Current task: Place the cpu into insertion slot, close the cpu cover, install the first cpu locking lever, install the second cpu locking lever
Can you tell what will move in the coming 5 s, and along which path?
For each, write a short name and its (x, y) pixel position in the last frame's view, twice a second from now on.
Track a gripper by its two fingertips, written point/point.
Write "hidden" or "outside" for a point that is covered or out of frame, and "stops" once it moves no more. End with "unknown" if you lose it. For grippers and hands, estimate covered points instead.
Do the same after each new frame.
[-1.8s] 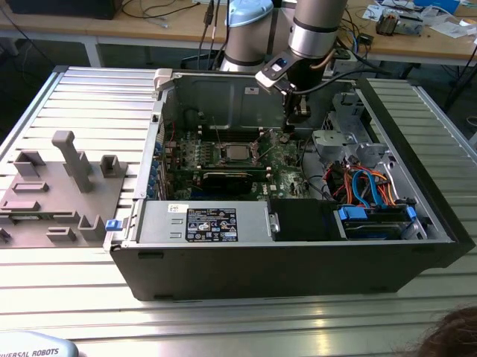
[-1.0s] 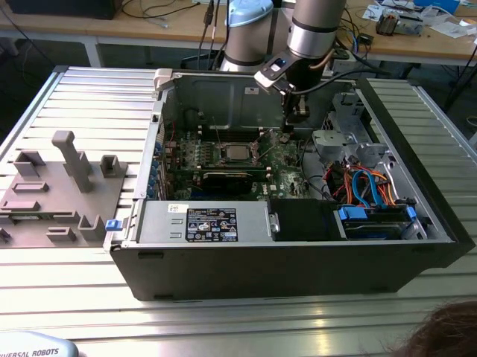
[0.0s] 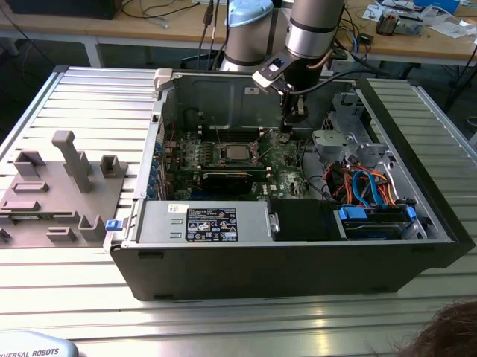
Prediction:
gripper: (285, 131)/(284, 130) (284, 131)/(284, 131) (283, 131)/(283, 131) (282, 131)/(282, 131) (281, 131)/(281, 131) (279, 131)/(279, 131) (278, 131)/(278, 131) (277, 131)/(276, 131) stops

